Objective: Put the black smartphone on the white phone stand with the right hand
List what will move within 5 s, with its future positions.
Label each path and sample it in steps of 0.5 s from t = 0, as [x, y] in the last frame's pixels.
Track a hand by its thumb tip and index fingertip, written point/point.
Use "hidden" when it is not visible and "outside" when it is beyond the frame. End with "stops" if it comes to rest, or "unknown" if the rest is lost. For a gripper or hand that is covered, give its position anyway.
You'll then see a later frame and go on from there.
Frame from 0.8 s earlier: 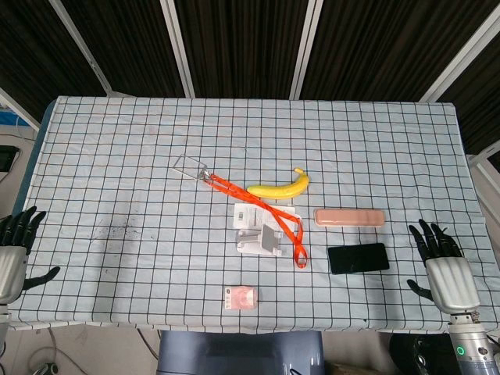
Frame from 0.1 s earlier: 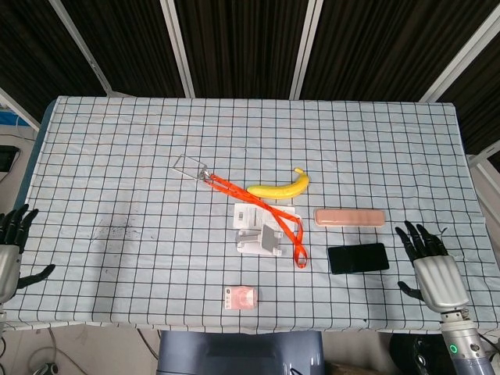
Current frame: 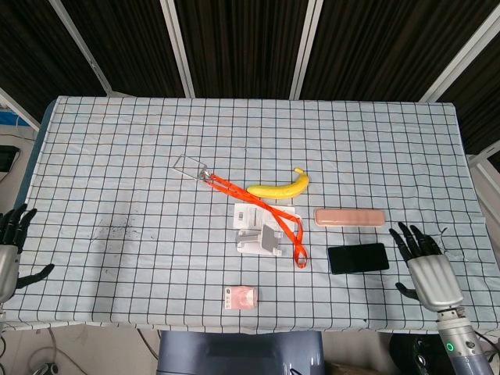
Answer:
black smartphone: [358, 259] [358, 259] [358, 259] [358, 259] [358, 259] [358, 260] [358, 261] [360, 262] [365, 257] [364, 243] [336, 231]
right robot hand: [396, 284]/[390, 230] [374, 283]/[359, 234] [366, 278]/[353, 238] [359, 275]/[347, 241] [356, 275]/[344, 242] [355, 274]/[343, 243] [354, 274]/[343, 244] [356, 276]/[344, 246] [359, 271]/[350, 239] [355, 256]/[353, 223] [325, 245]/[330, 212]

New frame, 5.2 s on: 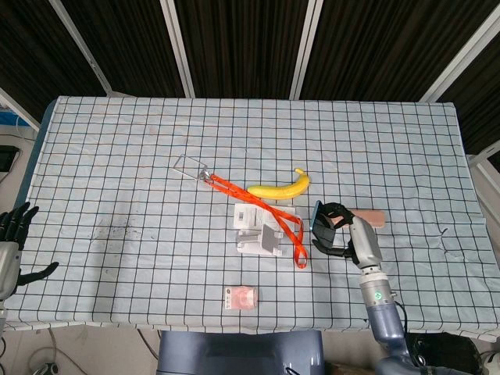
black smartphone: [324, 227] [288, 229] [287, 226] [284, 227] [283, 227] [284, 227] [282, 230] [281, 232] [278, 235] [272, 237] [264, 234]
right robot hand: [313, 241]/[320, 207] [283, 246]/[287, 214] [280, 242]/[290, 209] [277, 245]/[287, 213] [274, 245]/[285, 213] [275, 242]/[287, 211] [275, 246]/[286, 215] [273, 248]/[284, 217] [271, 250]/[280, 219] [266, 255]/[278, 214] [269, 255]/[285, 203]

